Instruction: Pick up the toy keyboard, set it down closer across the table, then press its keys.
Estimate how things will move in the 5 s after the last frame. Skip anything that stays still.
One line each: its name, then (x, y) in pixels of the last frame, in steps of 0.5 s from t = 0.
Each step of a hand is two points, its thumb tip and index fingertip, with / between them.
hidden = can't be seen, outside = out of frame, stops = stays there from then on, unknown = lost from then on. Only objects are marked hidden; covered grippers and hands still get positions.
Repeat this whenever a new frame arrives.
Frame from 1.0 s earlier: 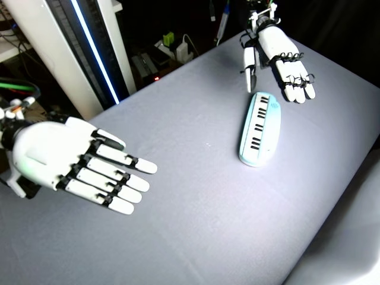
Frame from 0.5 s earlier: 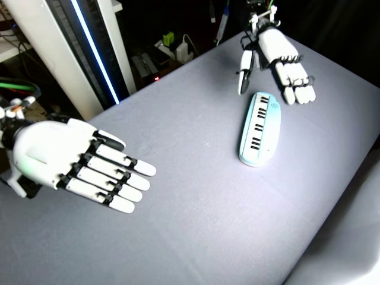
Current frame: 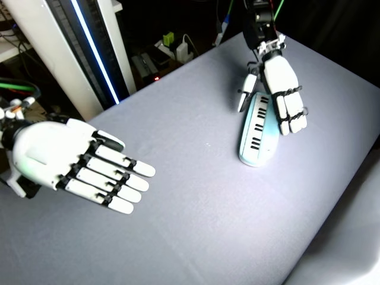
light blue toy keyboard: (260, 129) (260, 129) (259, 130) (241, 129) (188, 158) (182, 173) stops
left robot hand: (123, 147)/(154, 173) (123, 148)/(152, 175) (122, 149)/(151, 176) (122, 148)/(151, 176) (123, 126)/(154, 148) (124, 119)/(157, 137) (131, 125)/(165, 143) (148, 136)/(184, 153) (153, 144)/(189, 162) (147, 147)/(181, 169) (141, 149)/(175, 174)
right robot hand: (239, 110)/(285, 134) (238, 116)/(284, 141) (242, 117)/(282, 140) (229, 115)/(264, 141) (186, 136)/(204, 170) (177, 150)/(192, 192) (197, 105)/(236, 136) (229, 82)/(279, 95) (238, 81)/(283, 90) (243, 83)/(286, 88) (247, 84)/(288, 87)

